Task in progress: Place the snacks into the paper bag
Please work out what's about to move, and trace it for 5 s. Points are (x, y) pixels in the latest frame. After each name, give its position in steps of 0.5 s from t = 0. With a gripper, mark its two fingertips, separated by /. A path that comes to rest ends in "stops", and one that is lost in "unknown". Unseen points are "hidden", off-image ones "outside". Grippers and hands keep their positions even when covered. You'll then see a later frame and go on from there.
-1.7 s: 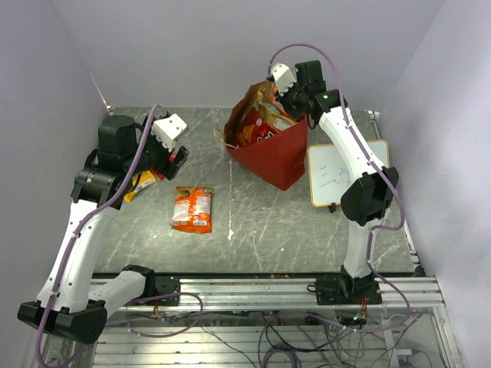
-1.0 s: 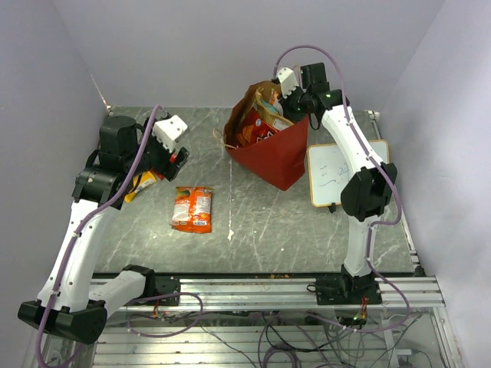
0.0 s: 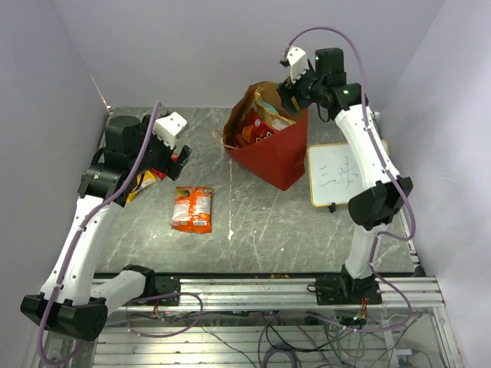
red snack packet: (160, 159) (160, 159) (160, 159) (160, 159) (160, 159) (160, 160) (164, 161) (166, 156) (172, 151) (184, 150) (202, 161)
robot's left gripper: (165, 140)/(187, 159) (149, 146)/(173, 158) (127, 164)/(150, 170) (132, 152)/(152, 155) (137, 151)/(155, 153) (143, 155)/(157, 158) (153, 161)/(157, 162) (157, 161)/(157, 161) (157, 147)/(157, 147) (170, 149)/(170, 149) (184, 159)/(184, 159)
robot's right gripper: (282, 105)/(298, 90) (285, 121)/(300, 104) (283, 144)/(295, 124) (281, 146)/(293, 127) (281, 147)/(293, 127) (280, 147)/(292, 128) (279, 149)/(290, 129) (279, 149)/(290, 130) (274, 147)/(284, 128) (238, 157)/(243, 136) (225, 168)/(228, 150)

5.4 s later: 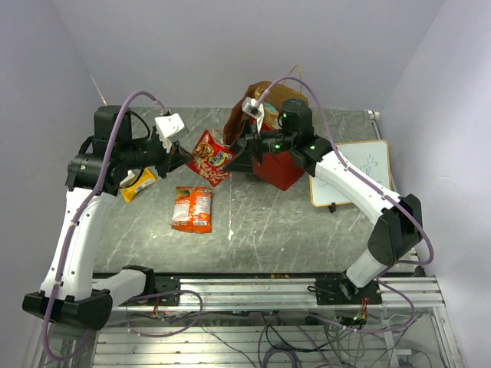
red snack packet: (211, 158) (213, 157) (231, 144) (255, 107) (267, 93) (265, 101) (261, 111) (261, 113) (244, 114) (246, 125) (247, 134)
robot's left gripper: (193, 158)/(193, 158) (196, 158)/(196, 158) (190, 147)/(201, 163) (180, 139)/(196, 157) (165, 134)/(186, 150) stops
robot's right gripper: (223, 169)/(224, 155) (223, 162)/(224, 159) (242, 151)/(243, 148) (267, 112)/(269, 109) (277, 101)/(281, 98) (272, 107)/(275, 104) (268, 116)/(271, 113) (269, 116)/(272, 114) (254, 116)/(256, 112) (264, 119)/(266, 115) (263, 128)/(267, 120)

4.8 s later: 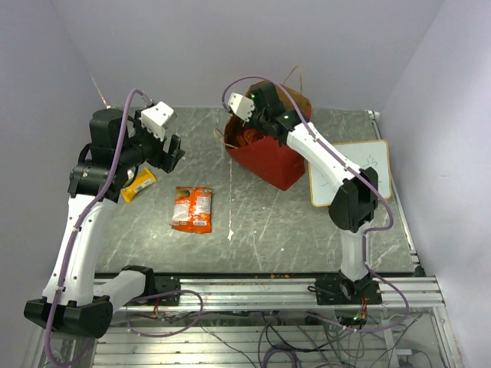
robot's left gripper: (164, 135)/(184, 151) (164, 137)/(184, 153) (164, 138)/(185, 154) (163, 138)/(184, 153) (135, 161)/(156, 170) (128, 181)/(147, 190) (128, 177)/(146, 187) (129, 178)/(146, 188) (127, 174)/(145, 185) (126, 166)/(145, 177) (130, 173)/(146, 186)
robot's right gripper: (264, 123)/(267, 118) (259, 132)/(266, 117) (260, 129)/(270, 113) (265, 126)/(277, 111) (272, 136)/(284, 119) (268, 147)/(279, 129) (268, 150)/(278, 131) stops

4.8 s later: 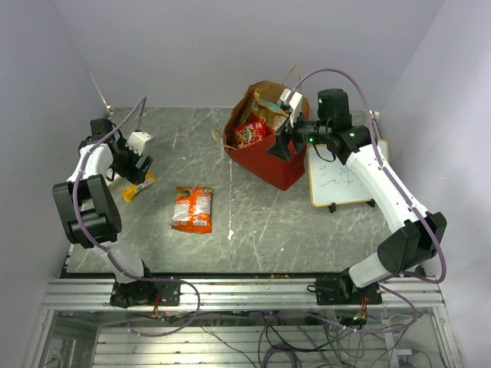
yellow snack bar: (138, 185) (138, 184) (140, 187) (150, 180) (172, 174) (198, 168) (201, 171) (202, 170) (210, 162) (250, 124) (268, 103)
robot's left gripper: (128, 168)/(144, 181) (132, 179)/(147, 191) (134, 187)/(144, 195) (143, 185)/(148, 190) (173, 165)/(176, 169) (197, 172)/(199, 175) (201, 177)/(203, 181) (201, 177)/(203, 182) (195, 169)/(204, 190) (190, 166)/(201, 190) (177, 154)/(194, 178)
robot's right gripper: (266, 151)/(276, 133) (267, 153)/(277, 134) (267, 153)/(277, 134) (264, 157)/(274, 138) (256, 159)/(263, 143) (227, 170)/(229, 157) (214, 171)/(217, 162) (213, 166)/(214, 165) (220, 158)/(220, 158) (266, 117)/(267, 117) (279, 98)/(279, 97)

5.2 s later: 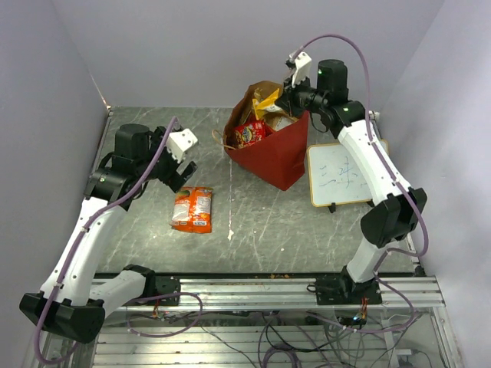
yellow snack bar: (271, 103) (257, 110) (247, 123) stops
orange and white snack bag: (193, 209) (193, 209) (193, 209) (193, 209) (193, 209) (193, 209) (193, 210) (194, 211) (195, 212) (200, 213) (204, 208)
robot's left gripper: (173, 151)/(191, 173) (171, 152)/(190, 175) (172, 155)/(191, 177) (174, 161)/(191, 181) (163, 171)/(179, 185) (171, 180)/(184, 190) (177, 182)/(187, 191) (180, 187)/(189, 195) (186, 194)/(190, 199) (186, 200)/(186, 200) (185, 190)/(185, 190)
robot's right gripper: (275, 102)/(276, 102) (260, 108)/(262, 107) (260, 112)/(268, 107) (266, 113)/(275, 107) (270, 128)/(279, 118) (268, 150)/(275, 137) stops

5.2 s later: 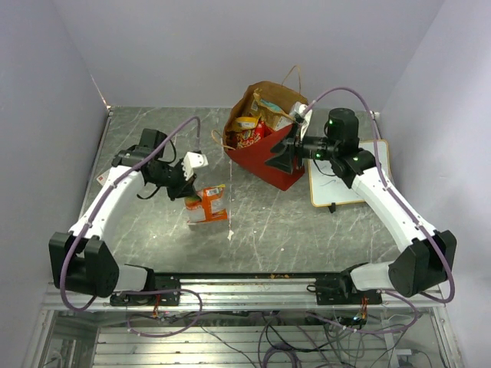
orange and white snack bag: (206, 205) (218, 203) (233, 193) (241, 182) (247, 171) (257, 142) (270, 98) (260, 103) (252, 114) (251, 122) (252, 128)
robot's left gripper: (196, 194)/(196, 194) (210, 193)/(210, 193) (220, 185)/(220, 185) (228, 173)/(228, 173) (229, 164)/(231, 172) (218, 150)/(224, 171) (201, 141)/(214, 165) (193, 138)/(208, 161) stops
robot's right gripper: (265, 162)/(269, 150) (244, 198)/(244, 185) (245, 208)/(246, 192) (247, 193)/(248, 185) (254, 183)/(254, 180) (270, 151)/(271, 147) (284, 109)/(287, 106) (273, 114)/(276, 111) (267, 123)/(269, 119) (272, 120)/(274, 116) (265, 132)/(272, 119)

